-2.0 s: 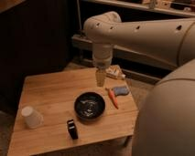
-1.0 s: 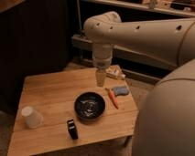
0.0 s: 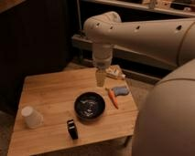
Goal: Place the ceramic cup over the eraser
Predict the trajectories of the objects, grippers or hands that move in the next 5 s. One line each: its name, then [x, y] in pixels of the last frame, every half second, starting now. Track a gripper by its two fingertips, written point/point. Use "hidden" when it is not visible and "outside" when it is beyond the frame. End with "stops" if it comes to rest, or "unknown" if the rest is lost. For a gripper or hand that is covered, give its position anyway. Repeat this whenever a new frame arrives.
robot's right gripper: [99, 86]/[101, 70] [103, 86]/[100, 68] [107, 84]/[96, 66] [101, 79]/[88, 63] [86, 81]/[71, 66] [74, 89]/[56, 77] [70, 93]/[52, 83] [63, 93]/[45, 84] [58, 95]/[40, 88] [53, 99]/[34, 92] [49, 103]/[30, 98]

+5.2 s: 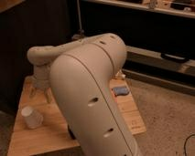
robot's right gripper: [48, 104]/[29, 99] [46, 103]/[28, 98] [44, 103]/[25, 98] [44, 104]/[25, 99] [45, 105]/[25, 100] [44, 105]/[24, 100] [44, 106]/[23, 101] [45, 108]/[25, 104] [41, 107]/[21, 104] [42, 109]/[22, 106] [40, 112]/[20, 109]

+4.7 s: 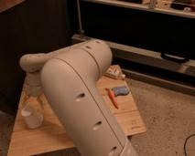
robot's right gripper: [42, 110]/[21, 107] [39, 113]/[19, 111] [36, 115]/[15, 114] [35, 116]/[14, 115] [35, 117]/[14, 117] [33, 119]/[18, 120] [27, 119]/[25, 119] stops

